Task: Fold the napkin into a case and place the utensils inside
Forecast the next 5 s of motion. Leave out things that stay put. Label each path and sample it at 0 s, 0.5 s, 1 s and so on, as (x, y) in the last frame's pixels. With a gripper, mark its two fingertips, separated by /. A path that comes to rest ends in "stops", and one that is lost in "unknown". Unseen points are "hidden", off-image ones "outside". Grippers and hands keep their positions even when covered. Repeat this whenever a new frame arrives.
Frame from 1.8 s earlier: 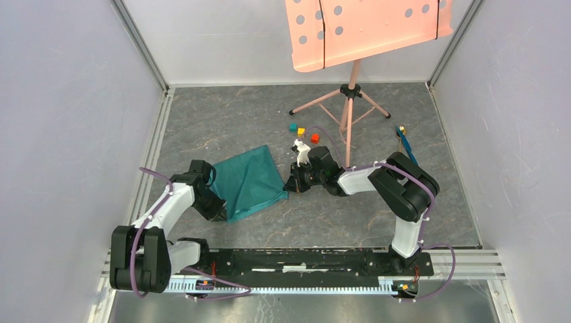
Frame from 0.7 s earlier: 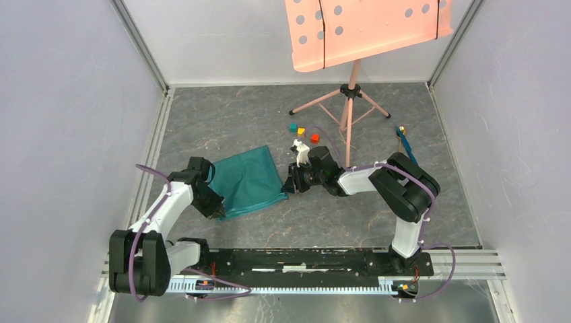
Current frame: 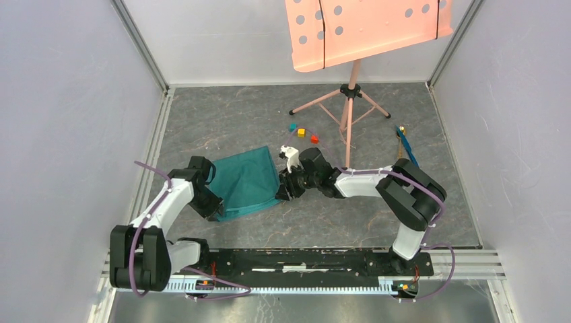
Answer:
robot's left gripper: (218, 219)/(221, 216) (205, 218)/(214, 205) (211, 216)/(216, 209) (211, 216)/(216, 208) (214, 217)/(216, 214) (214, 215)/(215, 214) (211, 218)/(216, 210) (210, 216)/(215, 208) (210, 216)/(215, 207) (210, 216)/(215, 208) (212, 218)/(215, 213)
robot's right gripper: (275, 197)/(280, 192) (274, 197)/(279, 191) (274, 196)/(279, 191) (275, 196)/(281, 190) (275, 197)/(281, 191) (270, 198)/(275, 186) (264, 201)/(266, 192) (268, 202)/(270, 193) (271, 200)/(272, 194) stops

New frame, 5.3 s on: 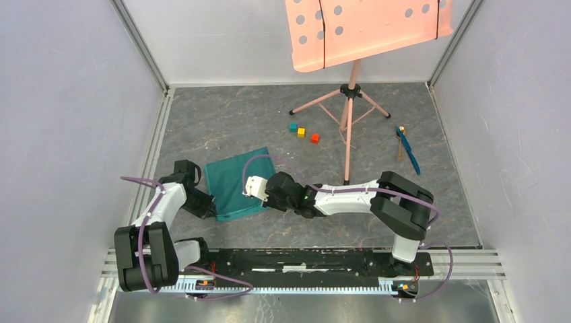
robot's left gripper: (215, 214)/(215, 214) (216, 215)/(216, 215) (216, 212)/(216, 212) (221, 215)/(221, 215) (227, 217)/(227, 217) (227, 220)/(232, 213) (233, 204)/(239, 195) (220, 179)/(227, 169) (213, 182)/(220, 172) (213, 174)/(221, 163) (213, 177)/(221, 166)
robot's right gripper: (272, 197)/(272, 197) (274, 197)/(274, 197) (275, 197)/(275, 197) (280, 199)/(280, 199) (284, 198)/(284, 198) (284, 200)/(292, 190) (282, 199)/(284, 197) (283, 199)/(285, 197) (288, 199)/(288, 198) (282, 193)/(283, 192) (293, 194)/(293, 193)

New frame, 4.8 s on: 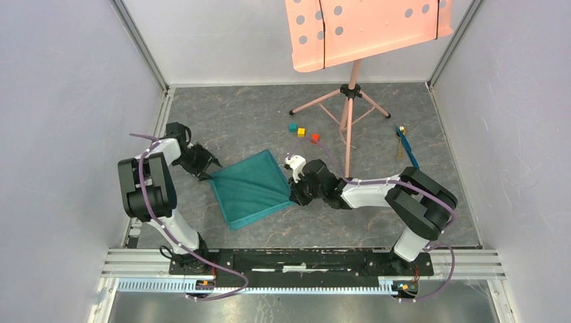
robot's left gripper: (213, 177)/(221, 167) (217, 168)/(226, 158) (219, 176)/(233, 164) (234, 210)/(248, 198) (235, 211)/(249, 199) (171, 153)/(192, 138) (156, 158)/(180, 144) (155, 160)/(179, 148) (153, 160)/(178, 148) (150, 163)/(175, 150) (175, 165)/(201, 152)
robot's right gripper: (290, 197)/(292, 196) (294, 187)/(296, 185) (263, 159)/(267, 155) (270, 154)/(272, 153) (269, 151)/(275, 148) (245, 181)/(259, 171) (224, 209)/(237, 195) (229, 215)/(238, 205) (232, 217)/(241, 207) (234, 210)/(234, 209) (250, 212)/(250, 212)

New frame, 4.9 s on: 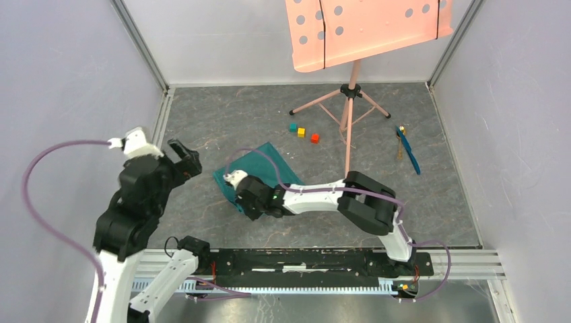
teal napkin: (257, 179) (257, 180) (257, 181) (258, 184) (263, 186) (270, 186) stops
robot's left gripper: (170, 164)/(196, 151) (197, 194)/(214, 176) (219, 198)/(227, 179) (218, 187)/(219, 184) (222, 178)/(222, 178) (233, 171)/(233, 171) (243, 166)/(243, 166) (249, 167)/(249, 167) (251, 170)/(251, 170) stops
robot's right gripper: (247, 211)/(247, 211) (250, 209)/(250, 209) (251, 208)/(251, 208) (256, 215)/(256, 215) (256, 218)/(256, 218) (270, 214)/(270, 214) (276, 211)/(276, 211) (279, 211)/(279, 211) (280, 212)/(281, 212) (280, 212)/(287, 205) (282, 208)/(288, 202)

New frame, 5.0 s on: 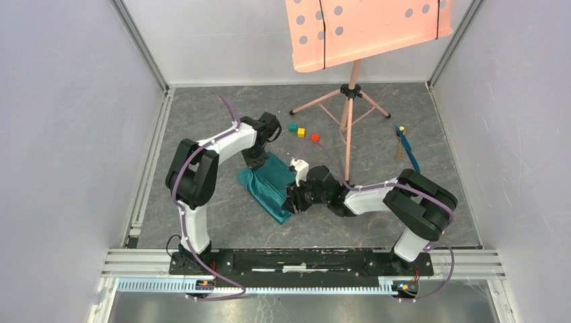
robot's left gripper: (254, 169)/(254, 169) (254, 169)/(254, 169) (249, 170)/(262, 165) (242, 154)/(243, 152) (253, 166)/(253, 166) (251, 166)/(251, 166) (251, 167)/(251, 167) (252, 167)/(252, 167) (252, 167)/(253, 166) (248, 158)/(252, 152) (248, 171)/(248, 171)
robot's right gripper: (282, 207)/(288, 202) (273, 197)/(276, 194) (276, 199)/(276, 199) (276, 199)/(276, 199) (275, 199)/(275, 199) (255, 188)/(258, 185) (245, 191)/(247, 189) (260, 205)/(262, 202) (281, 215)/(283, 212) (270, 190)/(273, 187) (280, 188)/(281, 188)

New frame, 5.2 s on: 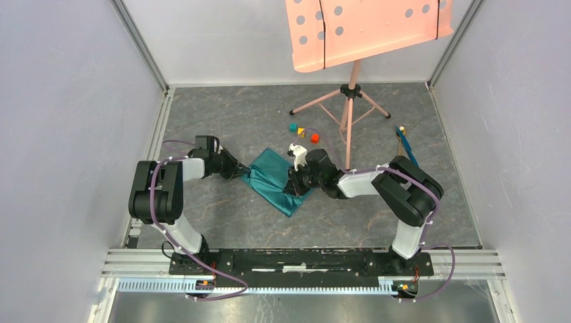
robot's left gripper: (249, 170)/(249, 170) (248, 166)/(249, 164) (250, 166)/(254, 161) (253, 174)/(253, 174) (250, 173)/(252, 171) (252, 169)/(253, 168) (246, 166)/(251, 160) (251, 162)/(257, 156) (252, 160)/(258, 154) (245, 151)/(255, 143) (253, 161)/(256, 158)
robot's right gripper: (284, 190)/(285, 189) (284, 193)/(286, 191) (286, 196)/(289, 192) (283, 197)/(287, 193) (282, 201)/(285, 198) (283, 201)/(286, 198) (280, 207)/(284, 204) (284, 200)/(288, 196) (281, 203)/(284, 200) (275, 190)/(282, 184) (277, 190)/(282, 186)

